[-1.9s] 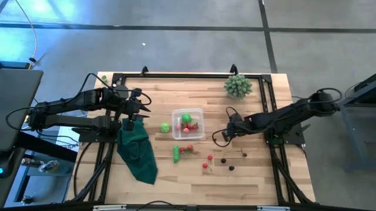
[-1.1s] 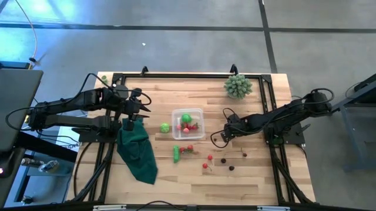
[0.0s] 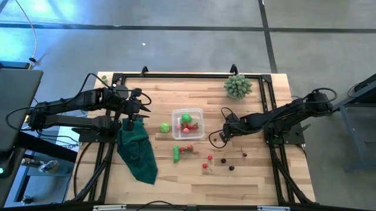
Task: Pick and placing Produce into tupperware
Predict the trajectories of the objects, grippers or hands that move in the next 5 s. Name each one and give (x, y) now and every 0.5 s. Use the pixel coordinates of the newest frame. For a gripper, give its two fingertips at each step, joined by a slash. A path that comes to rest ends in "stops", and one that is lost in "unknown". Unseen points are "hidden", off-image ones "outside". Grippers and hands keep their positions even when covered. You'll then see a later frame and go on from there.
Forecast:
robot's right gripper: (227, 131)/(228, 131) (208, 112)/(209, 111) (191, 115)/(192, 114) (192, 121)/(193, 119) (194, 122)/(194, 120) (193, 122)/(194, 120) (192, 122)/(193, 120) (192, 122)/(194, 119) (189, 114)/(192, 110) (220, 117)/(224, 114) (235, 144)/(239, 141)

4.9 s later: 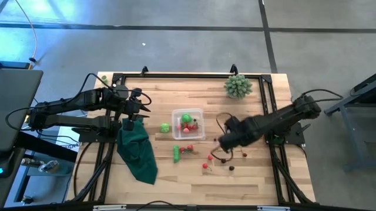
robot's right gripper: (234, 139)/(238, 136) (246, 152)/(251, 150) (244, 154)/(248, 152) (244, 156)/(249, 153) (242, 157)/(248, 153) (242, 156)/(247, 153) (243, 155)/(246, 153) (239, 154)/(241, 153) (220, 132)/(222, 130) (195, 113)/(196, 111) (189, 123)/(191, 122)

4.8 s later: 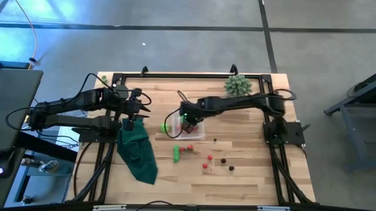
robot's right gripper: (189, 121)/(191, 119) (192, 124)/(193, 123) (191, 126)/(193, 124) (190, 126)/(192, 124) (189, 126)/(191, 123) (190, 119)/(193, 115) (207, 127)/(210, 124) (219, 139)/(221, 135) (217, 142)/(217, 138) stops

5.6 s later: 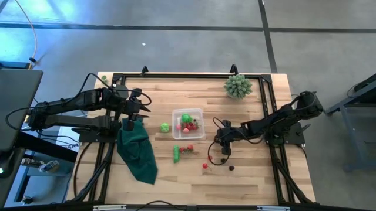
small dark blueberry: (215, 139) (215, 139) (215, 139) (205, 131) (194, 123) hidden hidden (194, 123) stops
robot's right gripper: (214, 142)/(214, 138) (214, 142)/(214, 139) (214, 141)/(214, 139) (209, 136)/(209, 134) (195, 121)/(196, 119) (192, 124)/(192, 122) (192, 123)/(193, 120) (190, 124)/(191, 120) (211, 134)/(213, 130) (234, 167)/(233, 163) (235, 169)/(234, 164)

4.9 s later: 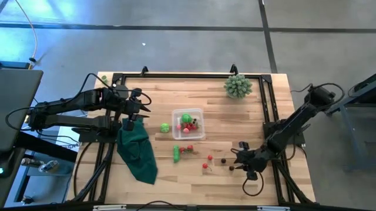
blackberry: (231, 168) (231, 168) (231, 168) (231, 168) (231, 168) (231, 168) (226, 168) (205, 145) (189, 126) hidden hidden
robot's right gripper: (235, 169)/(234, 164) (233, 171)/(232, 167) (233, 172)/(231, 164) (232, 172)/(231, 164) (232, 171)/(231, 165) (231, 170)/(230, 166) (226, 170)/(225, 167) (204, 147)/(204, 144) (192, 133)/(193, 130) stops

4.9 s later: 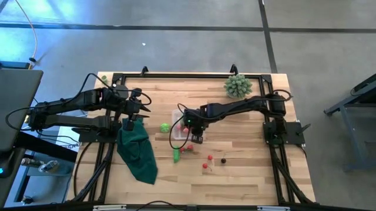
robot's right gripper: (193, 133)/(194, 130) (192, 135)/(193, 130) (193, 130)/(193, 125) (210, 136)/(210, 131) (222, 159)/(222, 154) (228, 161)/(227, 156) (225, 164)/(224, 159) (224, 163)/(223, 158) (223, 163)/(222, 156) (225, 164)/(222, 154) (226, 165)/(222, 155)

